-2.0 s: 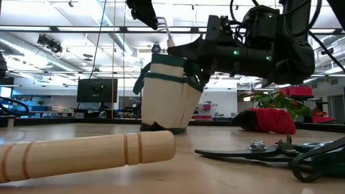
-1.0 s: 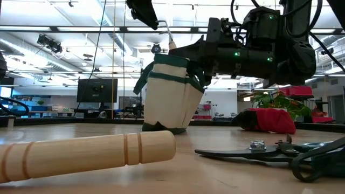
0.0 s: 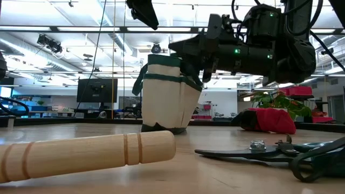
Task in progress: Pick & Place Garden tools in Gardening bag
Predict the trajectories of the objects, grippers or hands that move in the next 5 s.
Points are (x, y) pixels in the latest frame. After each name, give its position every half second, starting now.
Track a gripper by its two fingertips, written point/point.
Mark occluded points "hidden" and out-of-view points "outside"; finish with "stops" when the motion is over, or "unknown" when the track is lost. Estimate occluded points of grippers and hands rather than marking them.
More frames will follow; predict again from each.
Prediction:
robot's right gripper: (168, 46)/(170, 55) (172, 36)/(172, 45) (198, 34)/(195, 46) (251, 1)/(240, 24) outside/(309, 33) outside/(329, 103) outside/(321, 140) outside/(326, 147) outside/(340, 156) outside/(344, 149) outside

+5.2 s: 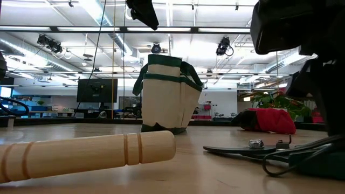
green-handled pruning shears: (302, 154) (302, 154) (303, 155) (289, 139) (275, 124) (242, 74) (190, 26) (171, 16) (174, 9) (177, 58) (203, 107)
robot's right gripper: outside outside outside outside (314, 128)/(313, 129) (249, 77)/(249, 78) (197, 23)/(197, 24) (181, 20)/(182, 20) (179, 10)/(179, 11) (192, 21)/(192, 21) (190, 34)/(190, 34)

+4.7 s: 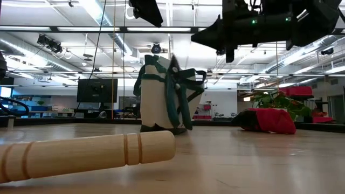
green-handled pruning shears: (177, 93) (220, 116) (259, 138) (259, 138) (259, 138) (259, 138) (259, 138) (259, 138) stops
robot's right gripper: (190, 37)/(190, 37) (197, 46)/(197, 46) (237, 61)/(237, 62) (280, 72)/(276, 81) (309, 103)/(297, 115) (313, 112)/(296, 125) (260, 108)/(255, 118) (226, 118)/(224, 123) (223, 128)/(222, 129) (225, 135)/(224, 136) (226, 146)/(226, 145)

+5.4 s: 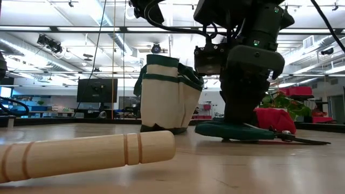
green-handled pruning shears: (260, 134) (233, 79) (193, 32) (168, 3) (169, 3) (178, 12) (182, 28) (175, 46) (169, 55) (168, 57) (167, 61)
robot's right gripper: (228, 140)/(228, 140) (203, 80)/(203, 81) (166, 0)/(166, 2) outside outside (183, 2)/(183, 3) (180, 13)/(181, 14) (172, 29)/(172, 30) (166, 38)/(167, 39) (165, 43)/(165, 44) (164, 50)/(164, 51)

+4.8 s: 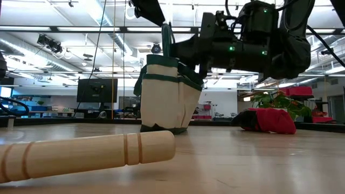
green-handled pruning shears: (167, 60) (167, 62) (166, 62) (164, 69) (159, 81) stops
robot's left gripper: (163, 26)/(164, 22) (163, 26)/(164, 22) (163, 26)/(164, 22) (163, 26)/(164, 22) (162, 26)/(164, 22) (157, 23)/(157, 16) outside outside (59, 15)/outside (26, 111)/outside (39, 132)/(11, 121)
robot's right gripper: (164, 49)/(164, 50) (163, 51)/(164, 53) (163, 51)/(163, 54) (162, 49)/(164, 54) (169, 29)/(171, 37) (181, 16)/(181, 24) (188, 27)/(188, 34) (188, 27)/(188, 34) (188, 27)/(188, 34) (188, 29)/(188, 36) (189, 31)/(188, 37)

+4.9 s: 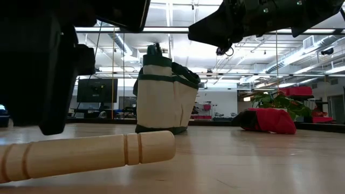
wooden-handled hand rake: (70, 156) (68, 155) (66, 153) (63, 151) (54, 132) (77, 52) (128, 15) (170, 1) (162, 0) (152, 0) (150, 0)
robot's left gripper: (40, 132)/(11, 122) (20, 142)/outside outside outside (7, 146)/outside (73, 62)/(69, 59) (128, 21)/(127, 18) (166, 6)/(166, 4) outside outside outside
robot's right gripper: (189, 30)/(188, 37) (189, 32)/(188, 38) (189, 33)/(189, 40) (189, 33)/(189, 40) (189, 33)/(189, 40) (189, 34)/(189, 40) (189, 21)/(187, 29) (188, 21)/(188, 27) outside/(188, 1) outside outside

